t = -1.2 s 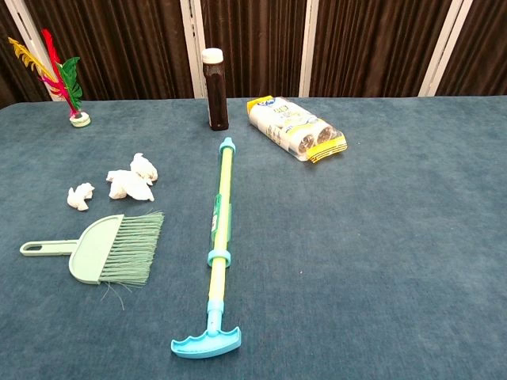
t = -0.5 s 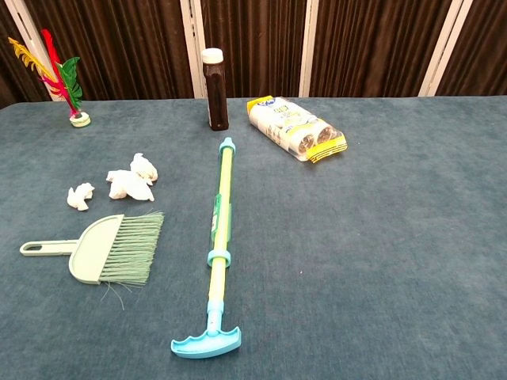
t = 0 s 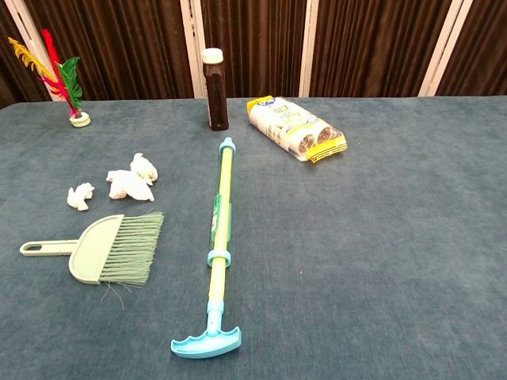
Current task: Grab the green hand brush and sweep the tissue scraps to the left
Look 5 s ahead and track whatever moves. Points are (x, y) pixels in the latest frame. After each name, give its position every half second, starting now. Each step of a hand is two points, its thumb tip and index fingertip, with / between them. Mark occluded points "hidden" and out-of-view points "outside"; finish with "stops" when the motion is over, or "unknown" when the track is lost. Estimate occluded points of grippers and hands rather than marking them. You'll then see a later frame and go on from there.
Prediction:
green hand brush: (105, 249) (105, 249) (104, 249) (106, 228) (125, 182) (147, 159) (95, 162) (1, 123) (75, 162) (124, 240) (118, 265)
small crumpled white tissue: (80, 196) (80, 196) (80, 196) (80, 196) (80, 196) (80, 196) (67, 198) (2, 205) stops
large crumpled white tissue: (129, 185) (129, 185) (129, 185) (129, 185) hidden (129, 185) (107, 184) (10, 179) (17, 189) stops
medium crumpled white tissue: (144, 169) (144, 169) (144, 169) (144, 169) (144, 169) hidden hidden (17, 168) (17, 173) hidden (17, 173)
robot hand with orange fingertips: outside (45, 255)/(60, 234) (54, 256)/(64, 238) (55, 228)/(62, 211) (72, 168)/(79, 153) (100, 142)/(106, 129) (65, 154)/(71, 143) outside outside (46, 181)/(48, 158) (13, 142)/(0, 111)

